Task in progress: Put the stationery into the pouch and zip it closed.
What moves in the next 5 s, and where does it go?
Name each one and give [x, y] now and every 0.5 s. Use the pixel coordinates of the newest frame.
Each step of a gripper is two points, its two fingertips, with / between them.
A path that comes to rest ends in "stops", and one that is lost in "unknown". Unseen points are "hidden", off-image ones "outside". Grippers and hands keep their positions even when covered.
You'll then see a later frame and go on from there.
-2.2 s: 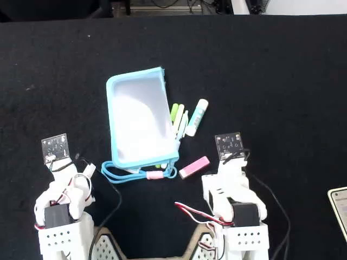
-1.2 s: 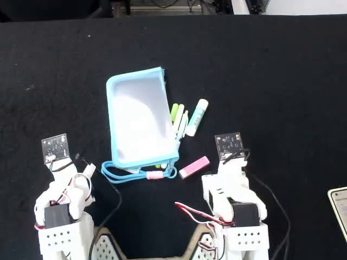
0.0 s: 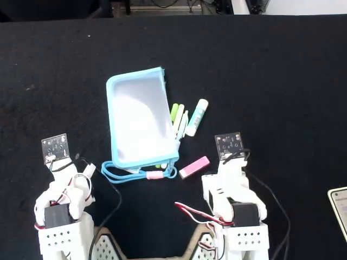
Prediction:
translucent blue zipper pouch: [141, 119] [141, 119] [141, 119] [141, 119] [141, 119] [141, 119] [141, 119] [142, 120] [138, 116] [130, 110] [122, 104]
left gripper: [69, 174]/[75, 173] [59, 160]/[64, 159] [48, 147]/[54, 146] [41, 134]/[48, 134] [51, 130]/[59, 129] [62, 125]/[70, 123] [62, 125]/[73, 122] [62, 124]/[76, 120] stops
right gripper: [219, 171]/[224, 170] [219, 155]/[225, 154] [219, 139]/[225, 138] [214, 128]/[220, 126] [185, 135]/[197, 127] [156, 142]/[173, 129] [157, 145]/[173, 133] [158, 148]/[173, 137] [154, 150]/[169, 139] [147, 151]/[161, 139] [139, 152]/[153, 140]

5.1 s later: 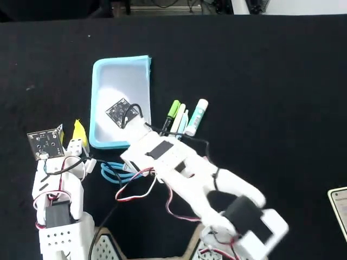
translucent blue zipper pouch: [121, 103] [121, 103] [121, 103] [122, 105] [123, 105] [123, 105] [124, 106] [125, 107] [125, 107] [125, 107] [127, 109]
right gripper: [138, 152]/[151, 140] [144, 150]/[154, 141] [151, 148]/[158, 142] [152, 148]/[159, 143] [143, 152]/[155, 144] [145, 154]/[157, 146] [154, 151]/[162, 145] [160, 148]/[165, 145] [153, 152]/[162, 146] [153, 151]/[162, 144] [154, 152]/[161, 147]

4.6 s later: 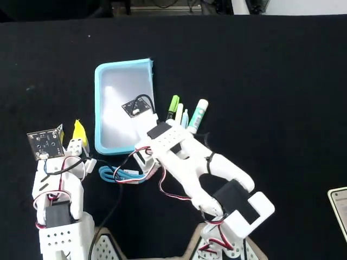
translucent blue zipper pouch: [125, 107] [128, 110] [130, 114] [127, 110] [120, 100] [116, 95] [100, 103] [99, 108] [99, 108] [100, 114] [99, 117]
left gripper: [62, 124]/[77, 120] [62, 124]/[77, 120] [62, 124]/[77, 120] [75, 123]/[90, 121] [83, 122]/[99, 121] [88, 123]/[104, 123] [92, 126]/[107, 127] [74, 128]/[89, 127] [69, 128]/[86, 128] [79, 133]/[101, 137] [85, 136]/[108, 142]
right gripper: [153, 151]/[162, 144] [155, 152]/[160, 148] [155, 155]/[159, 151] [151, 149]/[154, 145] [137, 134]/[141, 130] [127, 126]/[131, 123] [115, 137]/[118, 132] [118, 146]/[122, 141] stops

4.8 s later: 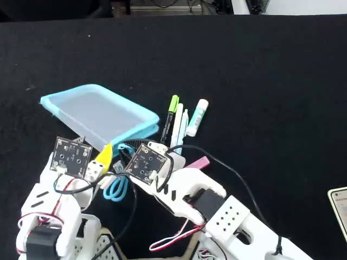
left gripper: [85, 136]/[110, 143] [86, 136]/[104, 141] [87, 135]/[98, 139] [83, 131]/[90, 134] [70, 120]/[77, 122] [58, 110]/[64, 111] [54, 108]/[60, 109] [57, 113]/[62, 114] [59, 117]/[64, 118] [61, 122]/[67, 122] [62, 123]/[68, 124]
right gripper: [119, 147]/[123, 142] [119, 145]/[123, 141] [119, 144]/[123, 139] [124, 139]/[128, 134] [136, 129]/[140, 125] [149, 119]/[153, 115] [154, 115]/[159, 112] [155, 117]/[159, 113] [156, 118]/[160, 114] [156, 119]/[162, 114] [167, 120]/[179, 111]

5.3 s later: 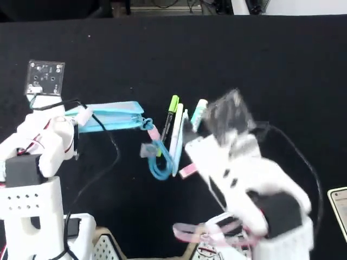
translucent blue zipper pouch: [98, 118] [104, 110] [104, 110] [104, 110] [104, 109] [104, 109] [104, 109] [104, 109] [104, 109] [103, 112] [102, 118]
green and white glue stick: [197, 118] [197, 118] [197, 118] [197, 118] [199, 120] [201, 123] [201, 118] [198, 112] [176, 114] [150, 118] [130, 122]
left gripper: [62, 122]/[67, 123] [71, 132]/[76, 132] [72, 133]/[78, 133] [72, 134]/[78, 134] [73, 134]/[78, 134] [73, 135]/[79, 135] [74, 135]/[79, 135] [74, 135]/[79, 135] [74, 135]/[79, 135] [70, 132]/[76, 132] [65, 127]/[70, 127]
right gripper: [184, 119]/[202, 108] [212, 99]/[232, 98] [202, 104]/[221, 106] [199, 104]/[218, 107] [201, 106]/[217, 110] [203, 108]/[215, 113] [200, 103]/[211, 107] [193, 97]/[205, 97] [167, 106]/[182, 102] [139, 117]/[154, 108] [120, 124]/[132, 111]

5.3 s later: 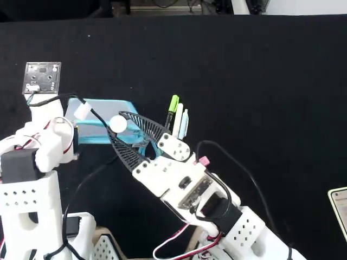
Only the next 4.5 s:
green and white glue stick: [118, 124] [114, 131] [109, 131] [113, 117] [115, 145] [111, 138] [105, 134] [110, 139] hidden hidden
left gripper: [62, 124]/[67, 124] [61, 126]/[66, 126] [65, 126]/[71, 126] [70, 127]/[76, 127] [70, 127]/[76, 127] [71, 127]/[76, 128] [70, 128]/[76, 128] [71, 128]/[76, 128] [71, 128]/[76, 128] [67, 127]/[73, 128]
right gripper: [108, 128]/[119, 113] [103, 135]/[114, 119] [98, 135]/[109, 119] [101, 120]/[113, 106] [104, 148]/[115, 133] [101, 141]/[111, 126] [96, 138]/[105, 122] [104, 148]/[113, 131] [113, 159]/[123, 127] [176, 104]/[192, 93]

